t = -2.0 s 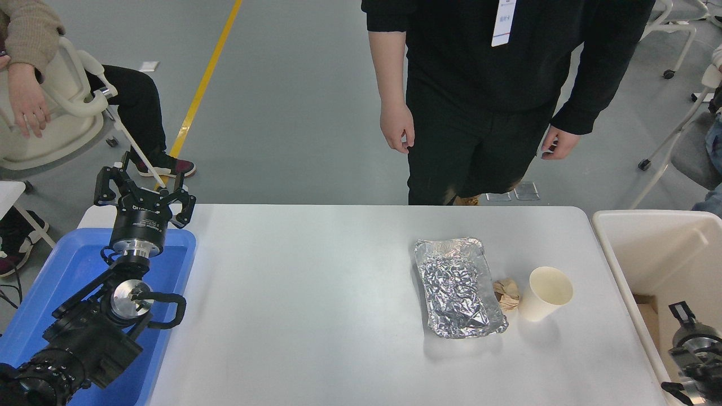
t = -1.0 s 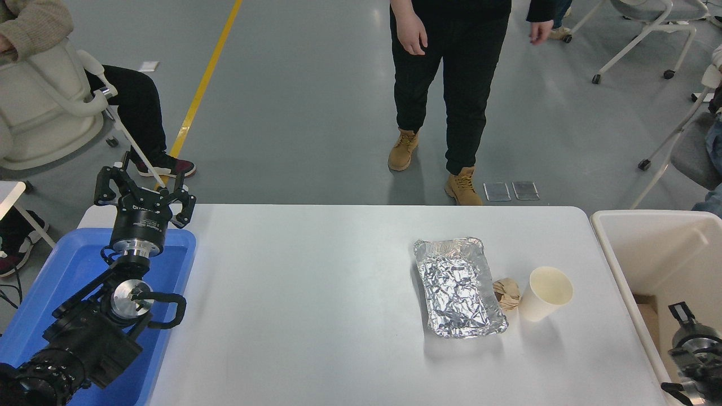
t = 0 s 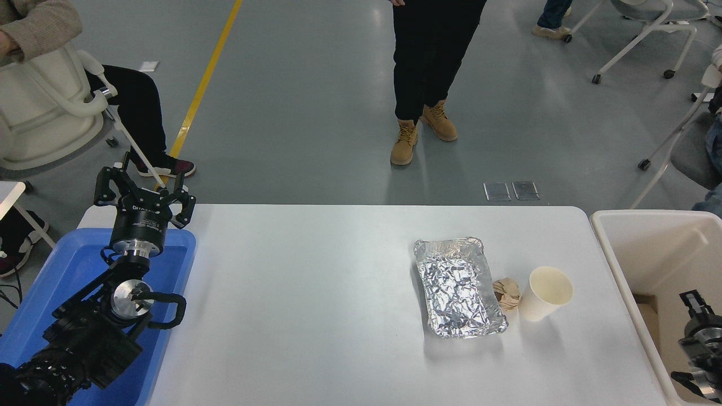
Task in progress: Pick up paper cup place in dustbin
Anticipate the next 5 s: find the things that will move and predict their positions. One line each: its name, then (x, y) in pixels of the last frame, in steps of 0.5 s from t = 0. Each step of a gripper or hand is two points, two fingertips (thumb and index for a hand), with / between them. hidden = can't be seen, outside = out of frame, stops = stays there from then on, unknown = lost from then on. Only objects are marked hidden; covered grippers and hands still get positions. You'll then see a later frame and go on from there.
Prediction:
right gripper: (687, 293)/(673, 376) outside outside (626, 84)/(669, 119) (545, 121)/(600, 147) (515, 119)/(581, 131) (506, 116)/(578, 123) (514, 132)/(583, 141) (535, 188)/(597, 196) (551, 235)/(605, 240) (555, 266)/(606, 272)
standing person's left hand (as seen in image): (404, 2)/(399, 6) (392, 7)/(389, 13) (390, 12)/(386, 19) (391, 11)/(388, 18) (382, 10)/(380, 18) stops

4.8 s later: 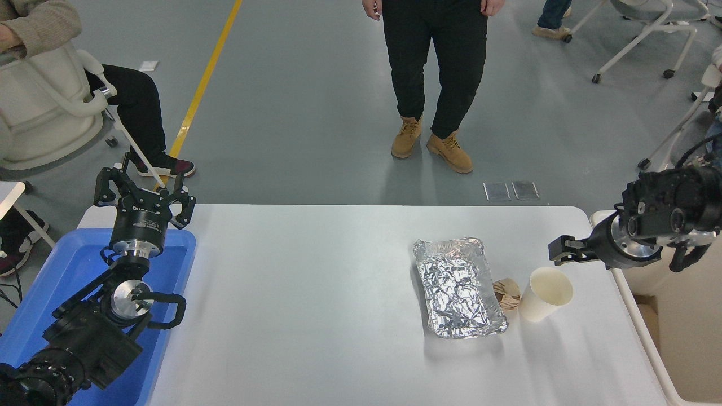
white paper cup: (546, 293) (546, 293) (546, 293) (553, 289) (576, 217) (600, 141) (618, 91) (666, 77) (709, 129) hidden hidden
right gripper: (555, 259)/(607, 265) (556, 277)/(603, 285) (554, 286)/(588, 294) (558, 285)/(567, 292) (586, 210)/(592, 219) (617, 132)/(620, 144) (645, 81)/(640, 96) (693, 69)/(689, 84) outside outside outside
standing person's left hand (as seen in image): (381, 12)/(378, 20) (380, 12)/(378, 20) (381, 14)/(378, 21) (383, 13)/(379, 21) (394, 11)/(390, 19) (395, 9)/(392, 18) (326, 9)/(322, 18) (208, 47)/(201, 59) outside outside outside
standing person's right hand (as seen in image): (482, 10)/(485, 16) (481, 9)/(484, 15) (482, 11)/(485, 16) (483, 11)/(486, 17) (492, 11)/(495, 17) (488, 24)/(491, 30) (401, 54)/(405, 61) (350, 83)/(355, 91) (315, 83)/(321, 90) (286, 65)/(291, 71) (274, 58)/(280, 64)

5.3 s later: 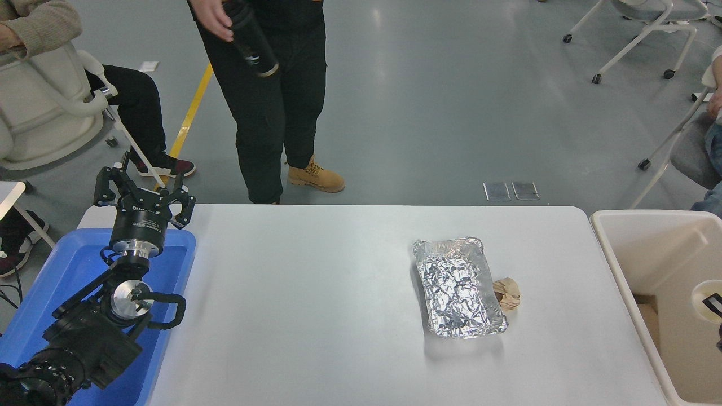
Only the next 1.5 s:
right gripper: (706, 299)/(718, 344) (710, 278)/(721, 352) outside (631, 77)/(687, 104)

